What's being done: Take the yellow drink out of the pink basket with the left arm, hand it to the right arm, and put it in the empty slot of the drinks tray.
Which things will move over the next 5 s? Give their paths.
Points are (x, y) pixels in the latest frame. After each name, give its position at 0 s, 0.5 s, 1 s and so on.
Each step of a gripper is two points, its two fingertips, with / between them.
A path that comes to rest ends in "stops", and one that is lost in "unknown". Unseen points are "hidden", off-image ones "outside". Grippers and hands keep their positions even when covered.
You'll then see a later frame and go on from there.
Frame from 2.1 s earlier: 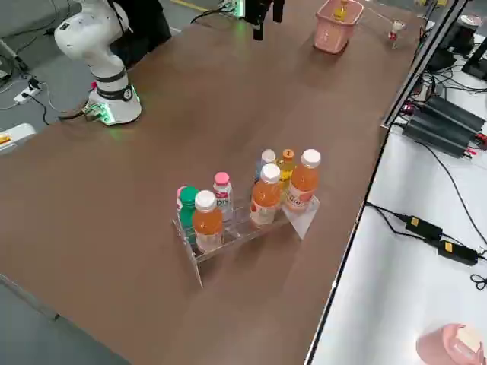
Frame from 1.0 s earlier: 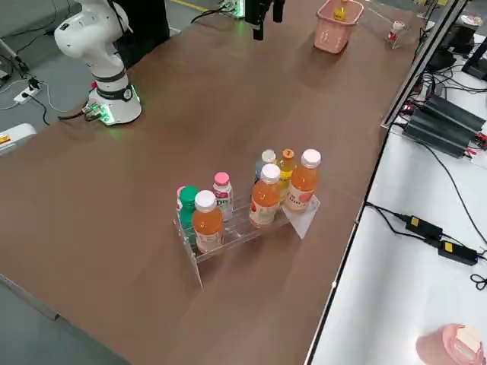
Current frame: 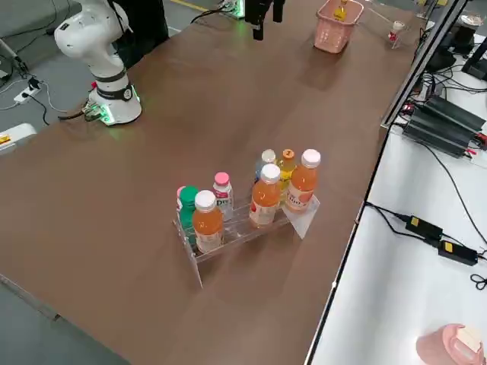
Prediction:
robot's left gripper: outside outside outside outside outside (357, 0)/outside (354, 4)/outside (352, 5)/outside (350, 6)/outside stops

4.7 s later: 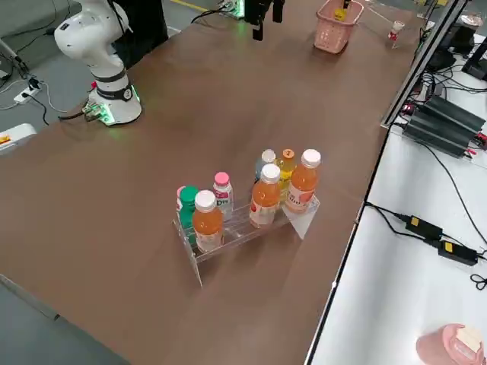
yellow drink bottle: (338, 22) (338, 22) (338, 22) (338, 22) (338, 22) (338, 22) (339, 22) (340, 21) (341, 20) (346, 16) (347, 13)
robot's left gripper: (346, 5)/outside (346, 5)/outside (344, 6)/(343, 1) (344, 5)/(343, 1) (344, 5)/(343, 2) (344, 5)/(343, 2) (344, 5)/(344, 2) (344, 5)/(344, 2) (348, 2)/outside outside outside

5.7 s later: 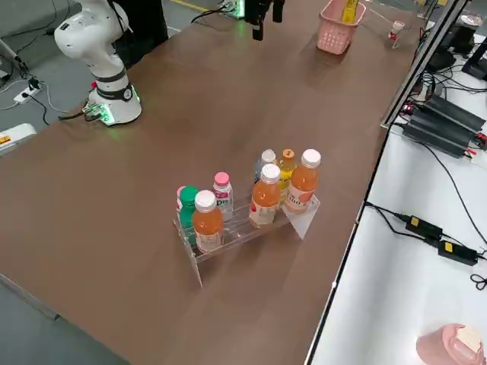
yellow drink bottle: (349, 8) (349, 5) (348, 2) (348, 1) (347, 0) (341, 3) (335, 6) (329, 9) (325, 20) (322, 31) (319, 39)
robot's left gripper: outside outside outside outside outside outside outside outside outside (330, 4)/(330, 1) (329, 14)/(328, 11)

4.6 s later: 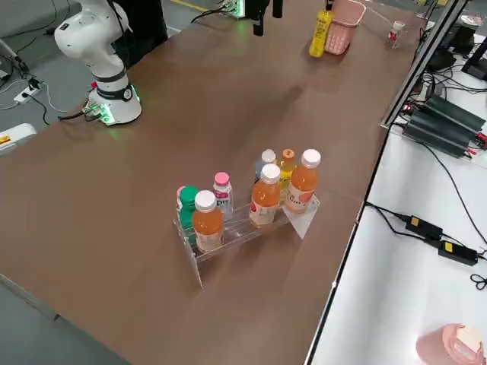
yellow drink bottle: (321, 33) (319, 40) (316, 47) (314, 54) (311, 61) (309, 67) (307, 72) stops
robot's left gripper: (329, 7)/(329, 4) (328, 16)/(327, 13) (325, 24)/(324, 21) (322, 31)/(321, 28) (318, 35)/(316, 32) (312, 45)/(311, 42) (312, 49)/(311, 45) (312, 50)/(311, 46) (313, 50)/(312, 45) (323, 38)/(319, 30) outside
robot's right gripper: (259, 34)/(277, 17) (257, 34)/(274, 17) (245, 38)/(264, 21) (246, 37)/(265, 21) (257, 44)/(273, 30) (260, 55)/(276, 40) (261, 59)/(276, 44) (260, 64)/(275, 49) (260, 65)/(275, 50) (265, 62)/(278, 47) (291, 35)/(298, 21)

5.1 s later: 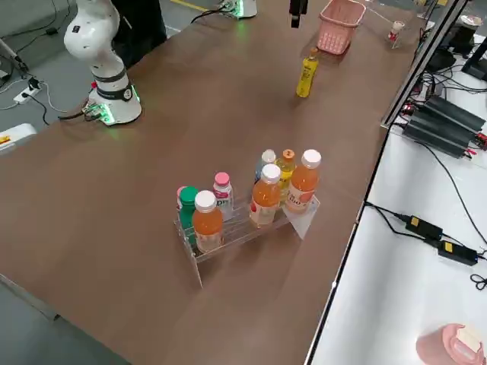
yellow drink bottle: (307, 75) (307, 75) (307, 75) (307, 75) (307, 75) (307, 75) (308, 73) (308, 71) (305, 70) (286, 76) (268, 90)
robot's right gripper: (295, 26)/(302, 13) (306, 23)/(314, 13) (309, 41)/(317, 31) (309, 49)/(316, 39) (309, 58)/(316, 49) (310, 57)/(316, 51) (311, 57)/(315, 53) (313, 59)/(316, 55) (314, 42)/(318, 39) (297, 49)/(303, 45) (272, 61)/(279, 57)

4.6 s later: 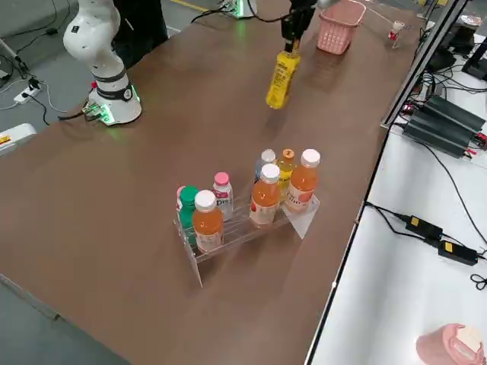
yellow drink bottle: (282, 77) (265, 94) (253, 105) (248, 122) (244, 141) (243, 152) (243, 157) (243, 163) (243, 173) (244, 181) (246, 187)
robot's right gripper: (289, 50)/(295, 46) (268, 65)/(276, 61) (253, 77)/(264, 72) (245, 86)/(257, 82) (243, 114)/(256, 109) (238, 128)/(251, 123) (241, 133)/(253, 128) (241, 139)/(253, 134) (242, 151)/(254, 146) (241, 156)/(253, 151) (245, 168)/(256, 162)

